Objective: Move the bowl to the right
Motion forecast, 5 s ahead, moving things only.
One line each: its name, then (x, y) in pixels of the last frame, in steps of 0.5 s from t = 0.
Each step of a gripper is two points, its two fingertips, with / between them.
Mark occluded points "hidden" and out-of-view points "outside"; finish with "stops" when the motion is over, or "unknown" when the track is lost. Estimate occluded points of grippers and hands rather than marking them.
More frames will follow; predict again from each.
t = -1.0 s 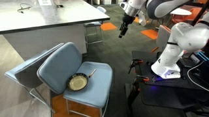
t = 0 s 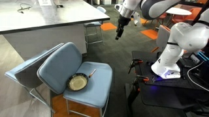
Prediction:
gripper: (117, 32)/(116, 39) (101, 47)/(100, 53) (88, 59)/(86, 64) (87, 63)/(85, 68) (87, 64)/(85, 68) (88, 69)/(85, 73) (87, 73)/(84, 76) (87, 75)/(84, 78) (86, 76)/(83, 78) (84, 76)/(84, 76) (85, 73)/(84, 74)

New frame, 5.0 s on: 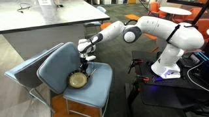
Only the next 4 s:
dark-rimmed beige bowl: (78, 79) (79, 74) (80, 72) (82, 71) (85, 69) stops
gripper: (85, 73)/(84, 74) (86, 69)/(86, 69) (88, 68)/(87, 68) (90, 65)/(89, 65) (92, 64)/(91, 64) (94, 64)/(92, 65) (95, 63)/(91, 65) (95, 63)/(90, 66) (95, 61)/(90, 65)

